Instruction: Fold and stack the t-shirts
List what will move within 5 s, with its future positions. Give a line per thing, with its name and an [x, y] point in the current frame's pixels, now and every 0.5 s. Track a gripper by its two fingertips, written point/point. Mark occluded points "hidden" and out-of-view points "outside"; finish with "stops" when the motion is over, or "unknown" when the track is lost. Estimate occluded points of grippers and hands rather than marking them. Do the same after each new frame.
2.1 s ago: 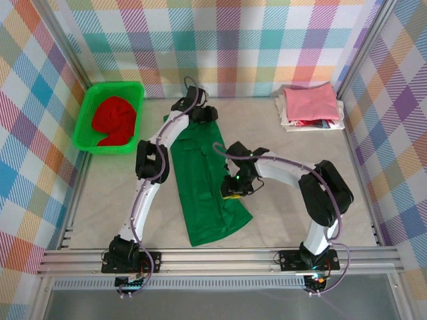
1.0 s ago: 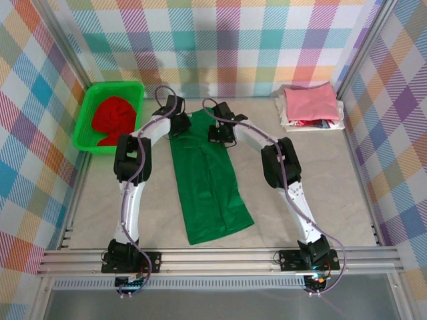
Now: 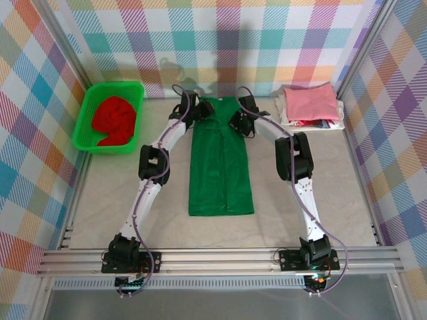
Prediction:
robot's left gripper: [211, 108]/[212, 108] [189, 97]/[195, 93] [171, 128]/[178, 126] [168, 172]/[176, 170] [175, 194]/[184, 191] [184, 206]/[193, 203] [188, 212]/[196, 209] [193, 210]/[196, 209] [192, 208]/[192, 208] stops
robot's right gripper: [233, 126]/[233, 126] [240, 111]/[245, 114] [248, 148]/[255, 150] [248, 184]/[256, 186] [247, 197]/[256, 199] [246, 197]/[254, 200] [245, 195]/[253, 198] [245, 194]/[253, 197] [247, 204]/[255, 208] [245, 206]/[252, 210] [243, 205]/[244, 206]

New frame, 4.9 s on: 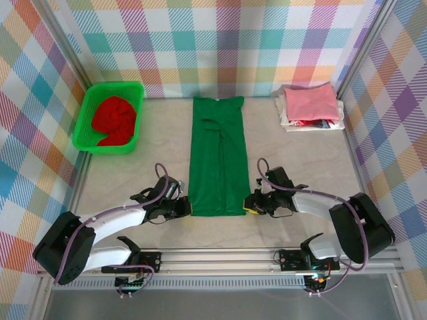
green t-shirt: [220, 159] [218, 165] [219, 171] [219, 159] [219, 151] [220, 147] [220, 144] [220, 144] [219, 145] [219, 149] [218, 155]
robot's left gripper: [190, 210]/[190, 210] [189, 213]/[189, 213] [186, 226]/[186, 226] [185, 195]/[185, 195] [188, 167]/[189, 167] [190, 150]/[190, 150] [185, 127]/[193, 126] [193, 157]/[199, 157] [194, 170]/[199, 170] [194, 175]/[198, 175] [186, 189]/[192, 188]
robot's right gripper: [243, 207]/[246, 208] [244, 210]/[244, 210] [246, 225]/[246, 225] [248, 197]/[248, 197] [246, 168]/[246, 168] [246, 151]/[246, 151] [243, 128]/[249, 130] [237, 158]/[238, 158] [235, 173]/[236, 173] [236, 181]/[236, 181] [237, 190]/[239, 191]

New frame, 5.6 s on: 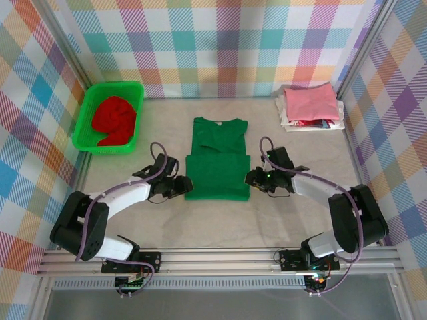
green t-shirt: [218, 161] [218, 161] [218, 161] [218, 161] [218, 160] [221, 171] [222, 177] [224, 163] [224, 154] [222, 146] [221, 151]
robot's left gripper: [181, 190]/[190, 187] [183, 199]/[192, 196] [187, 199]/[192, 197] [189, 196]/[189, 196] [189, 196]/[189, 196] [191, 200]/[192, 200] [190, 206]/[190, 206] [193, 152]/[193, 152] [193, 135]/[193, 135] [173, 132]/[183, 128] [204, 153]/[212, 151]
robot's right gripper: [246, 181]/[250, 184] [246, 181]/[250, 184] [246, 184]/[251, 187] [242, 193]/[248, 196] [239, 193]/[243, 195] [245, 197]/[245, 197] [254, 205]/[254, 205] [254, 157]/[254, 157] [251, 133]/[251, 133] [242, 117]/[248, 120] [236, 148]/[237, 148]

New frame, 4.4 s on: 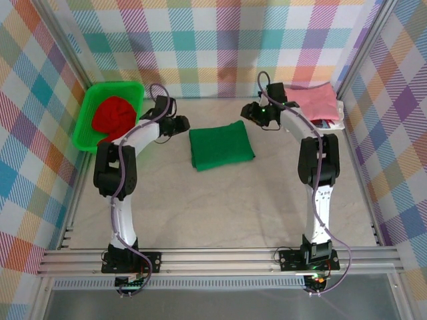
green t-shirt: [222, 146] [221, 149] [219, 162] [218, 171] [217, 171] [219, 166] [238, 150] [263, 124] [286, 99] [299, 95] [307, 99]
robot's left gripper: [178, 129]/[186, 126] [203, 141]/[212, 140] [195, 169]/[203, 168] [188, 166]/[197, 164] [189, 172]/[197, 170] [190, 170]/[198, 168] [178, 154]/[194, 151] [183, 142]/[199, 142] [182, 145]/[199, 145] [182, 149]/[199, 148] [180, 150]/[197, 149]
robot's right gripper: [242, 115]/[249, 118] [235, 139]/[236, 139] [234, 171]/[235, 172] [238, 160]/[249, 165] [232, 163]/[243, 167] [229, 166]/[232, 167] [240, 149]/[241, 149] [268, 114]/[269, 114] [294, 90]/[295, 90] [310, 79]/[311, 79] [320, 88]/[338, 79]

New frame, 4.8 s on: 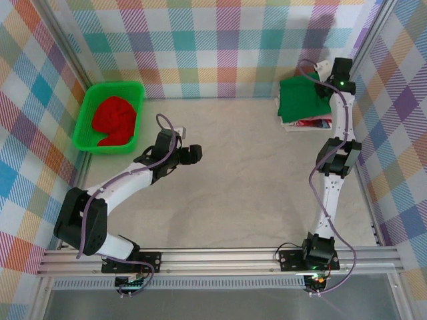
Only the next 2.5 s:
robot's left gripper: [181, 151]/[198, 150] [178, 145]/[197, 144] [153, 138]/[177, 140] [129, 164]/[153, 162] [127, 167]/[150, 164] [130, 165]/[152, 161]
robot's right gripper: [320, 86]/[326, 83] [328, 79]/[352, 71] [304, 89]/[331, 88] [277, 154]/[301, 154] [290, 157]/[314, 161] [283, 156]/[306, 157]

